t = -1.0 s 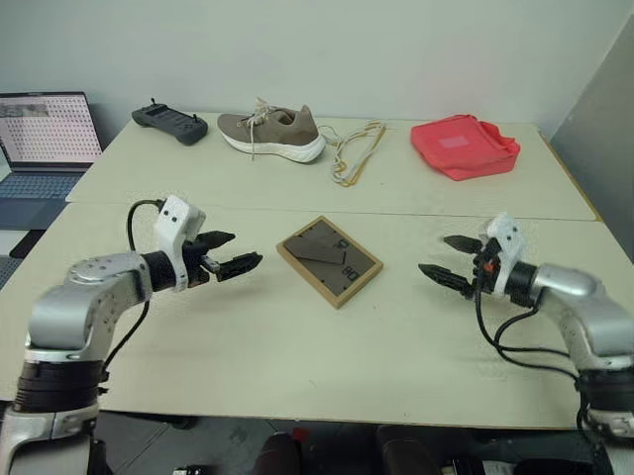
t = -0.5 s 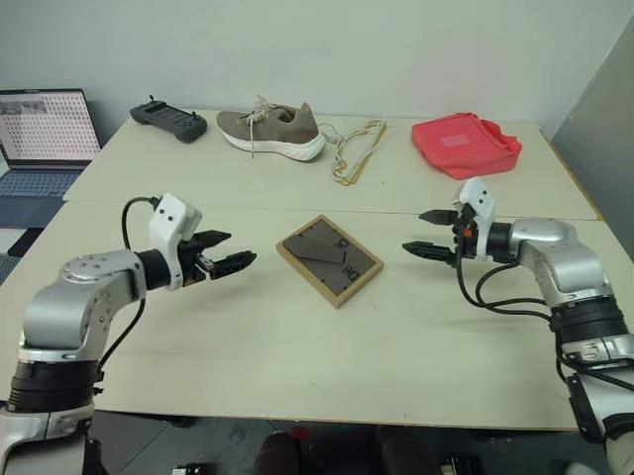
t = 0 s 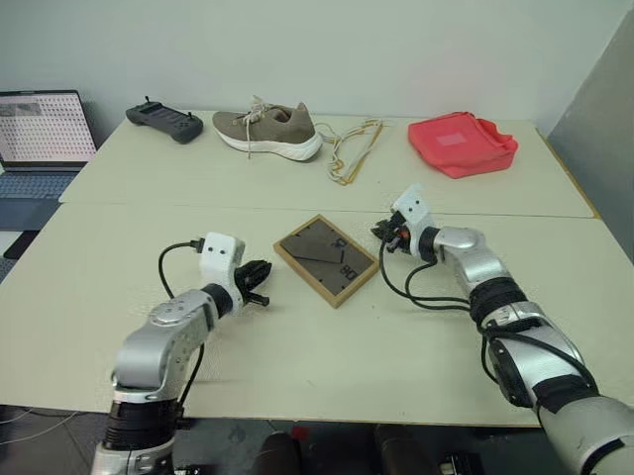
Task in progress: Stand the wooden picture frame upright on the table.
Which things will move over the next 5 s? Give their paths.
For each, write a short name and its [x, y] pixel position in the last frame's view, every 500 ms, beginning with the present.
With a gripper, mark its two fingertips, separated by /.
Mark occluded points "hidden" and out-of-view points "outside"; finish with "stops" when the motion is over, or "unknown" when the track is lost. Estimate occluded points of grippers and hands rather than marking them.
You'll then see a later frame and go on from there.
wooden picture frame: [329, 260] [337, 270] [351, 289] [355, 294] [355, 294] [331, 291] [315, 287] [318, 251] [327, 228] [339, 233] [336, 242]
left gripper: [266, 261]/[271, 264] [289, 267]/[293, 269] [311, 278]/[314, 281] [294, 294]/[298, 296] [309, 310]/[312, 308] [336, 317]/[341, 313] [324, 317]/[328, 311] [322, 290]/[327, 282] [329, 273]/[333, 266] [333, 280]/[338, 273] [329, 278]/[334, 272]
right gripper: [375, 225]/[371, 231] [373, 251]/[369, 255] [386, 281]/[383, 283] [406, 276]/[403, 278] [396, 286]/[393, 288] [367, 289]/[364, 292] [375, 287]/[372, 289] [365, 221]/[357, 232] [340, 195]/[321, 223] [349, 224]/[332, 257] [421, 203]/[408, 248]

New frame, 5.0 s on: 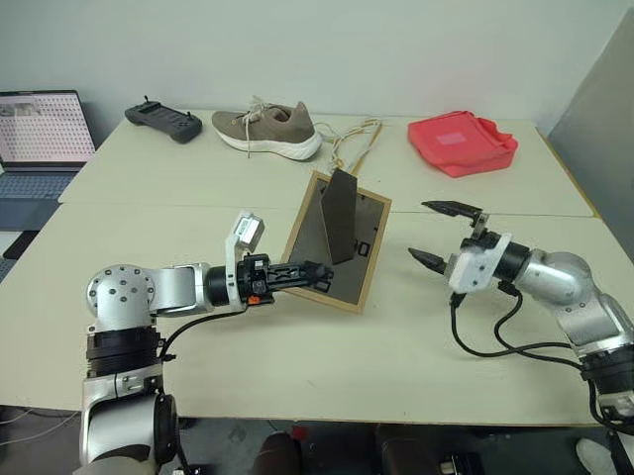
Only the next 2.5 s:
wooden picture frame: [336, 242] [346, 247] [349, 247] [348, 240] [344, 237] [343, 238]
left gripper: [329, 278]/[334, 272] [339, 280]/[344, 274] [340, 272]/[347, 265] [315, 254]/[331, 253] [295, 247]/[322, 265] [290, 245]/[321, 271]
right gripper: [421, 203]/[408, 248] [371, 205]/[369, 246] [369, 216]/[371, 239] [365, 229]/[366, 243] [353, 249]/[349, 258] [349, 260]/[343, 266]

